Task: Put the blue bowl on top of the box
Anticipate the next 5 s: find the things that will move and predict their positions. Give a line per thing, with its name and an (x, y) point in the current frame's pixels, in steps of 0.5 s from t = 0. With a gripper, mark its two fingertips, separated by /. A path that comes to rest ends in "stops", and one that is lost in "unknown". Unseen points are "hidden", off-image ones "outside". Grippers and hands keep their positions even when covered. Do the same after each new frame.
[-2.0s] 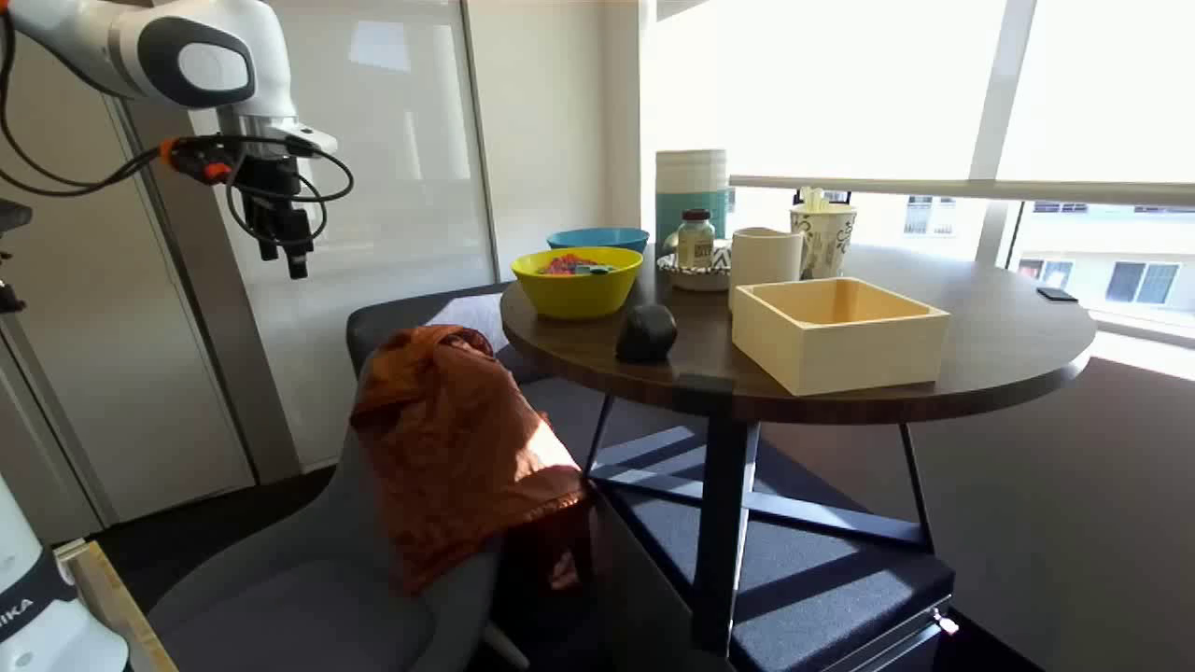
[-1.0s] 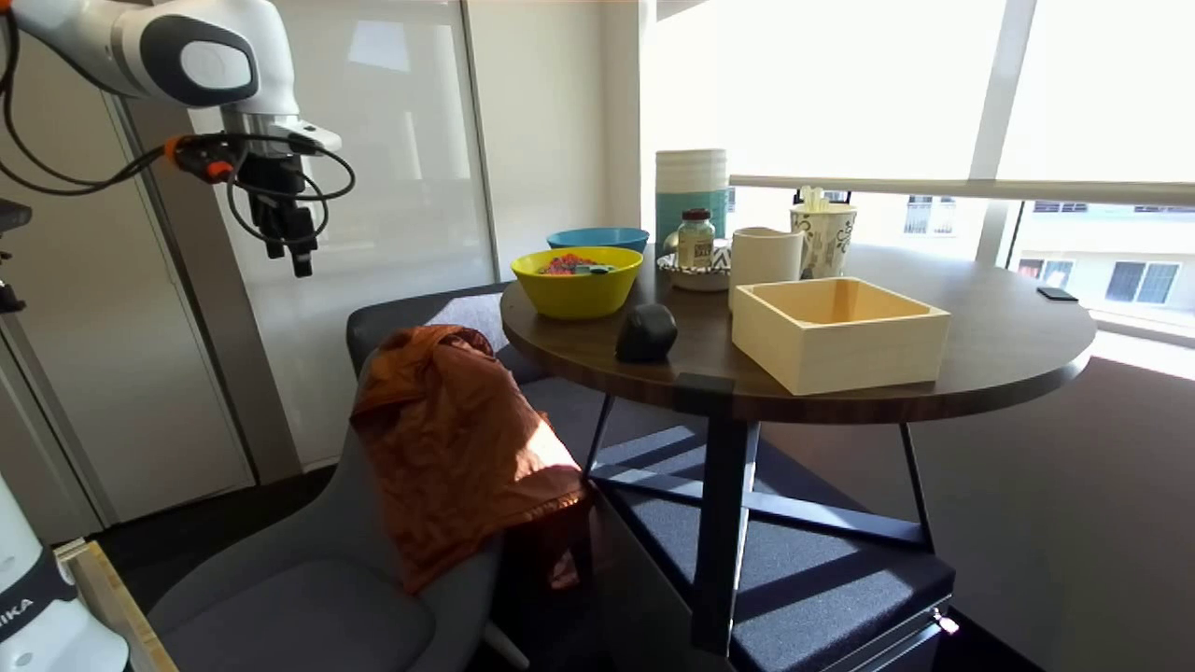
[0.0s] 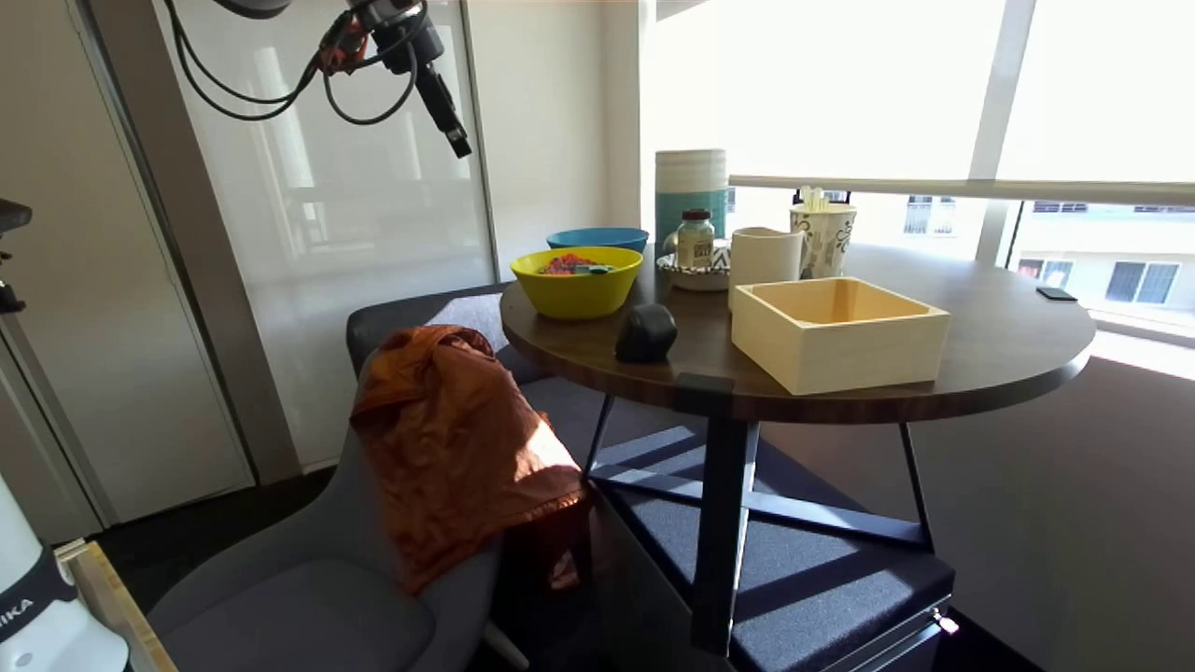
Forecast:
blue bowl: (599, 256) (599, 256) (599, 256) (599, 256) (599, 256) (599, 256) (599, 256) (599, 256) (599, 256) (597, 251) (593, 230)
gripper: (464, 153)/(460, 139) (477, 152)/(473, 138) (479, 152)/(476, 137) (515, 161)/(500, 156) (533, 155)/(515, 155) (564, 172)/(544, 175) (556, 190)/(532, 197) (557, 225)/(527, 235) (564, 239)/(543, 247) (562, 242)/(558, 244) (564, 224)/(562, 225)

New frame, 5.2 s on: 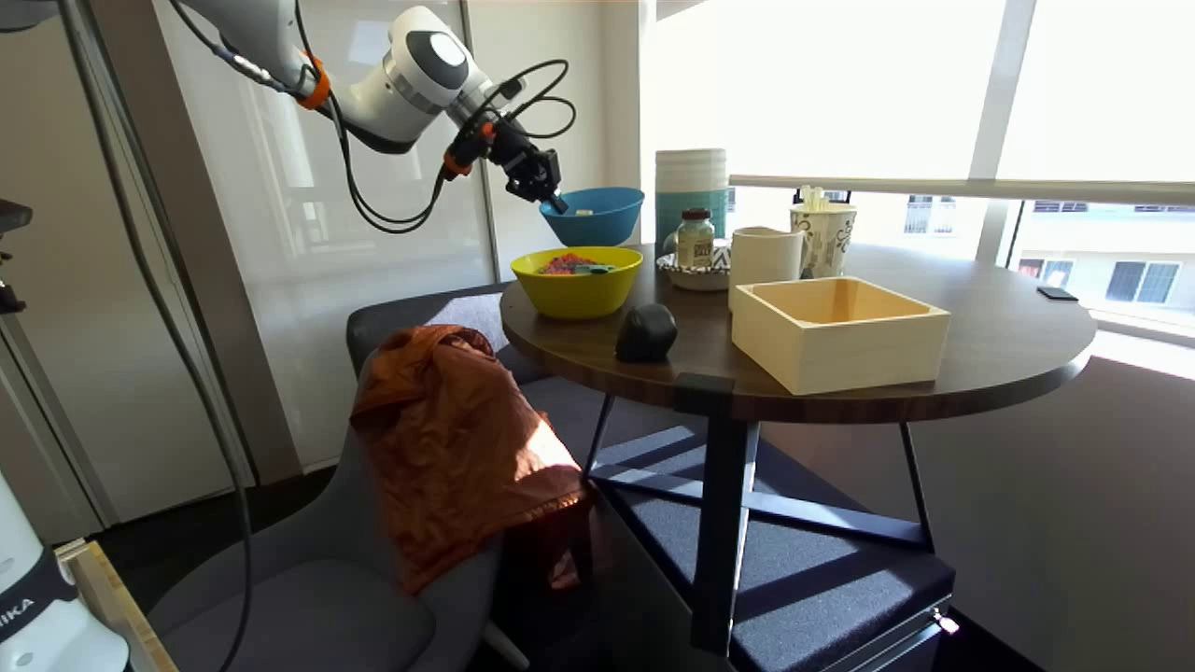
blue bowl: (592, 217) (611, 142) (680, 116) (729, 112) (779, 109) (798, 127) (808, 174) (809, 196) (809, 214) (809, 232) (826, 234)
gripper: (562, 207)/(560, 209) (577, 133)/(575, 135) (648, 107)/(646, 108) (685, 100)/(684, 102) (754, 107)/(753, 110) (767, 137)/(766, 140) (769, 175)/(767, 178) (752, 220)/(750, 222) (772, 206)/(770, 207) (777, 207)/(776, 208) (792, 210)/(790, 212)

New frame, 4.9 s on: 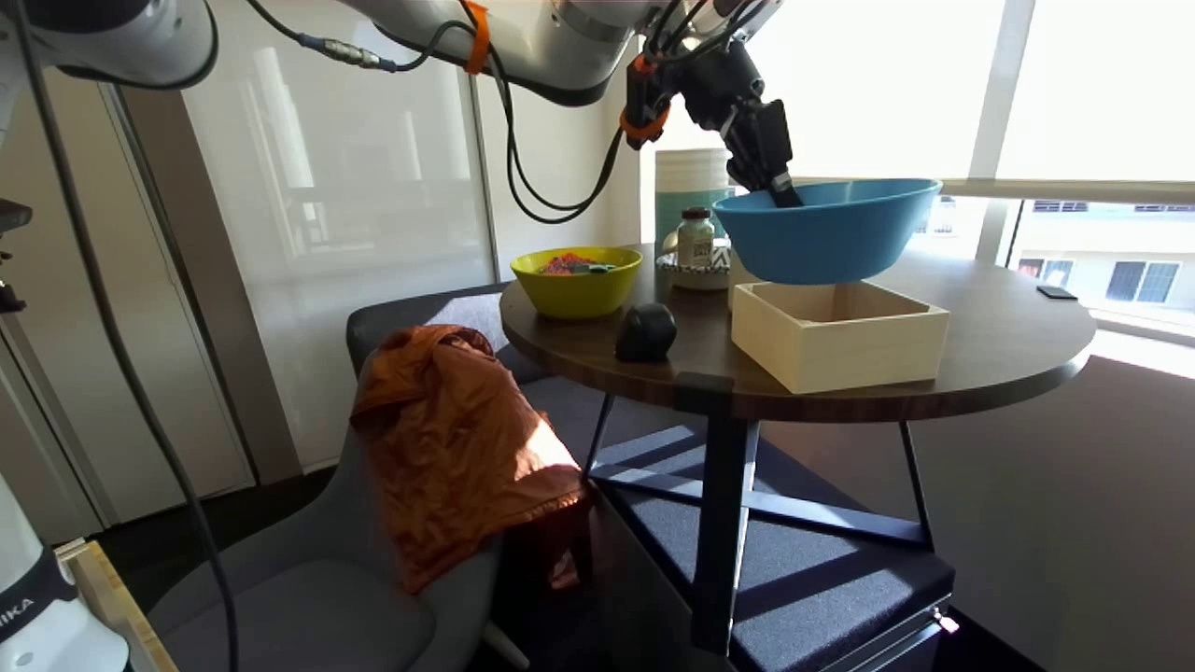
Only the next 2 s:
blue bowl: (825, 230) (827, 246) (829, 267) stops
gripper: (792, 206)/(790, 208) (794, 221)/(792, 222) (793, 223)/(787, 229) (794, 196)/(775, 220) (803, 177)/(768, 219)

